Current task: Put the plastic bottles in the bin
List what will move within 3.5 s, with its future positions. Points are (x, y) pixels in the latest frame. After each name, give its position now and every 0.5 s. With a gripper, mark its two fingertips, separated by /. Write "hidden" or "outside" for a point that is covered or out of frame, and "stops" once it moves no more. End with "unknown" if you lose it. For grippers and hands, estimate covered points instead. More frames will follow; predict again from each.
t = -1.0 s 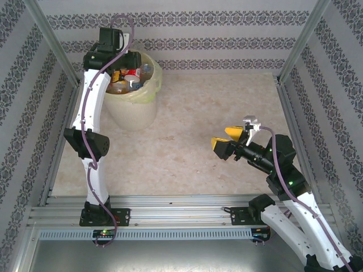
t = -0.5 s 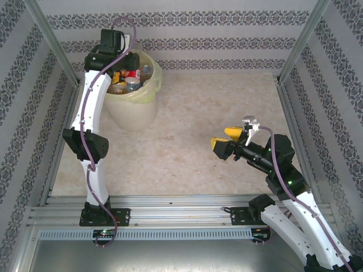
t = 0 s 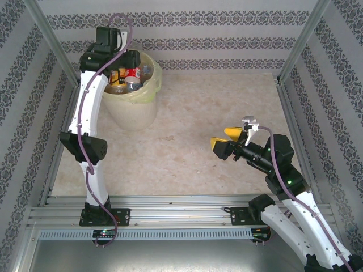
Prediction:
robot's left gripper: (125, 58)/(136, 59) (126, 64)/(143, 66) (118, 102)/(140, 105) (117, 122)/(138, 123) (112, 128)/(133, 129) (110, 124)/(131, 125) (107, 132)/(126, 133) (108, 124)/(127, 125)
robot's right gripper: (211, 139)/(224, 131) (212, 136)/(226, 129) (219, 129)/(238, 124) (226, 126)/(247, 124) (234, 127)/(254, 127) (237, 126)/(257, 127) (238, 122)/(258, 124) (239, 122)/(258, 124)

